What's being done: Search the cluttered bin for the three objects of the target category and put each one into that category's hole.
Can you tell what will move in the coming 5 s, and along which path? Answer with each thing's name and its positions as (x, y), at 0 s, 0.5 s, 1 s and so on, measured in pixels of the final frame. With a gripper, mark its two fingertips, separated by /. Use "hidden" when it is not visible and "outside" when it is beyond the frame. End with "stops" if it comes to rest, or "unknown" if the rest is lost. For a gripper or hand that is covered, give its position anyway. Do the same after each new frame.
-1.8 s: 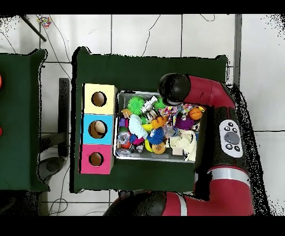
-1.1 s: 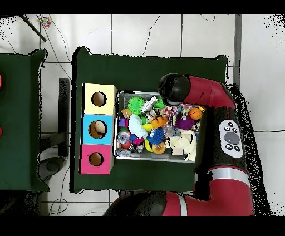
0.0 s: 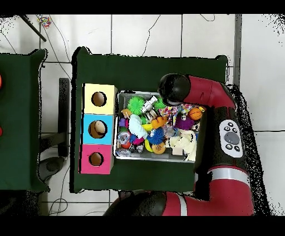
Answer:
gripper: (168, 89)/(177, 89) (167, 93)/(176, 93) (164, 101)/(173, 101) (161, 107)/(170, 107) (161, 109)/(170, 109) (164, 111)/(173, 111) (162, 112)/(171, 112) (157, 107)/(165, 107) (157, 107)/(166, 107) (163, 108)/(172, 108) (163, 109)/(172, 109)

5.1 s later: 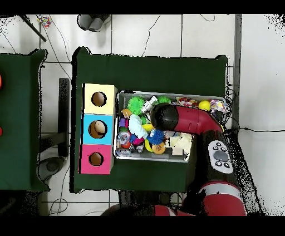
gripper: (163, 109)/(172, 109) (160, 109)/(168, 108) (161, 108)/(169, 108) (166, 109)/(166, 109) (166, 109)/(166, 109) (165, 112)/(165, 112) (165, 115)/(165, 115) (164, 116)/(164, 116) (160, 122)/(162, 122) (156, 123)/(165, 123) (157, 121)/(166, 122)

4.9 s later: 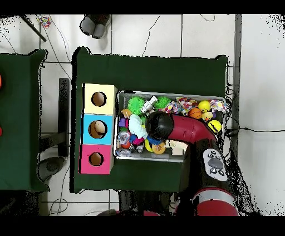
multicolored polka-dot cloth: (171, 112) (171, 112) (171, 113) (172, 113) (174, 112) (177, 111) (178, 109) (178, 108) (178, 108) (178, 108) hidden
gripper: (157, 121)/(166, 122) (158, 122)/(167, 122) (159, 121)/(167, 122) (159, 120)/(167, 121) (163, 117)/(171, 118) (169, 113)/(177, 114) (170, 109)/(178, 110) (173, 109)/(173, 109) (174, 109)/(174, 109) (173, 108)/(173, 108) (166, 100)/(166, 100)

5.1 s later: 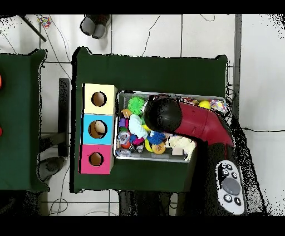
gripper: (165, 100)/(165, 100) (156, 104)/(156, 104) (152, 110)/(156, 110) (152, 110)/(161, 111) (156, 111)/(165, 112) (157, 108)/(166, 109) (159, 103)/(168, 104) (171, 93)/(180, 94) (175, 83)/(183, 84) (170, 80)/(179, 81) (174, 87)/(183, 88)

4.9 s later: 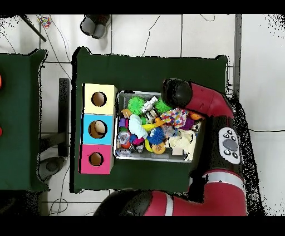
multicolored polka-dot cloth: (178, 114) (178, 114) (178, 114) (178, 114) (178, 114) (177, 114) (177, 117) (177, 120) (177, 124) (177, 125) (177, 126)
gripper: (172, 84)/(181, 86) (180, 97)/(188, 99) (177, 102)/(186, 104) (174, 100)/(183, 102) (176, 99)/(185, 100) (179, 99)/(187, 101) (177, 102)/(185, 104) (173, 111)/(182, 113) (172, 118)/(180, 120) (179, 122)/(179, 122) (181, 122)/(181, 122)

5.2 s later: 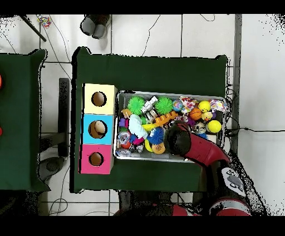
multicolored polka-dot cloth: (178, 126) (177, 128) (174, 132) (160, 133) (131, 137) (117, 137) (109, 133) (107, 125) (109, 113) (123, 92) (131, 80)
gripper: (181, 122)/(181, 122) (180, 125)/(180, 125) (179, 129)/(179, 129) (161, 130)/(161, 130) (131, 135)/(131, 135) (114, 137)/(114, 137) (110, 132)/(110, 132) (107, 123)/(107, 123) (105, 111)/(105, 111) (120, 89)/(120, 89) (134, 72)/(134, 72)

